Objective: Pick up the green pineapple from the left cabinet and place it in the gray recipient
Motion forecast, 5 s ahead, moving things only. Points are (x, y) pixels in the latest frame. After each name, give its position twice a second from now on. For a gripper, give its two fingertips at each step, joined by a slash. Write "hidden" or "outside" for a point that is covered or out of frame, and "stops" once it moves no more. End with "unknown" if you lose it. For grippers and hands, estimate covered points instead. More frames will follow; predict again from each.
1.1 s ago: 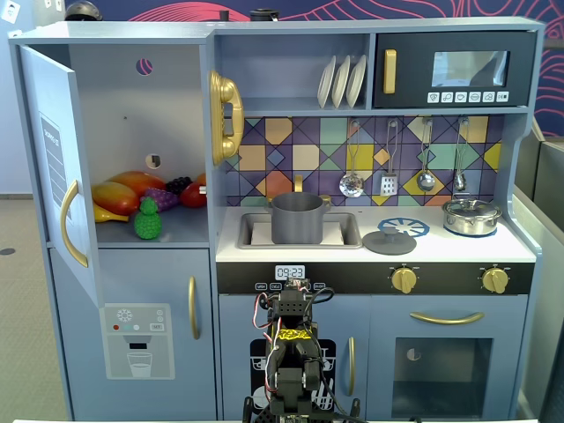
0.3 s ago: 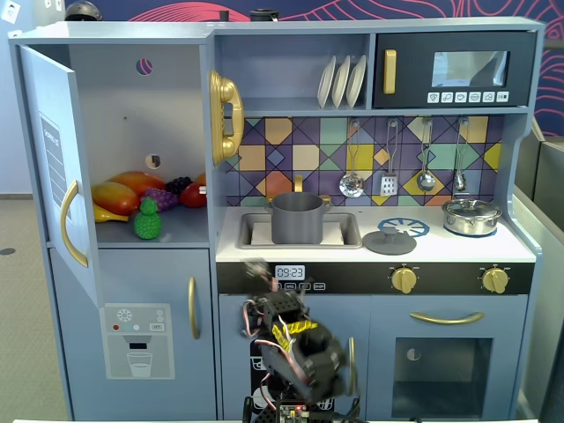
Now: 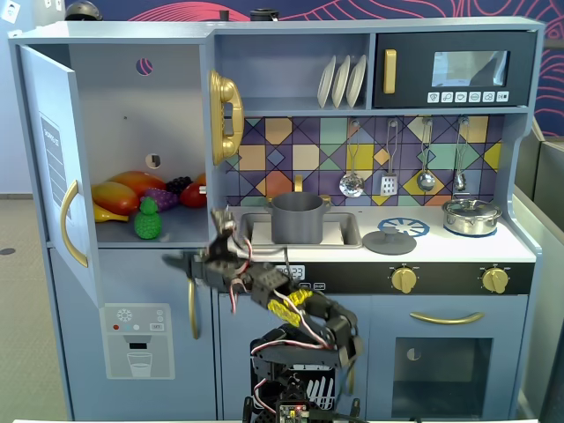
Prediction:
green toy pineapple: (148, 219) (148, 219) (148, 219) (147, 219) (143, 219) hidden hidden hidden hidden hidden (294, 224)
black robot gripper: (162, 258)/(170, 256) (137, 236)/(174, 225) (130, 232)/(169, 221) (128, 230)/(164, 220) (123, 226)/(154, 219) (175, 214)/(204, 209) (226, 201)/(253, 198) (277, 188)/(302, 187) (281, 196)/(314, 194) (283, 238)/(315, 235) (288, 294)/(309, 293)

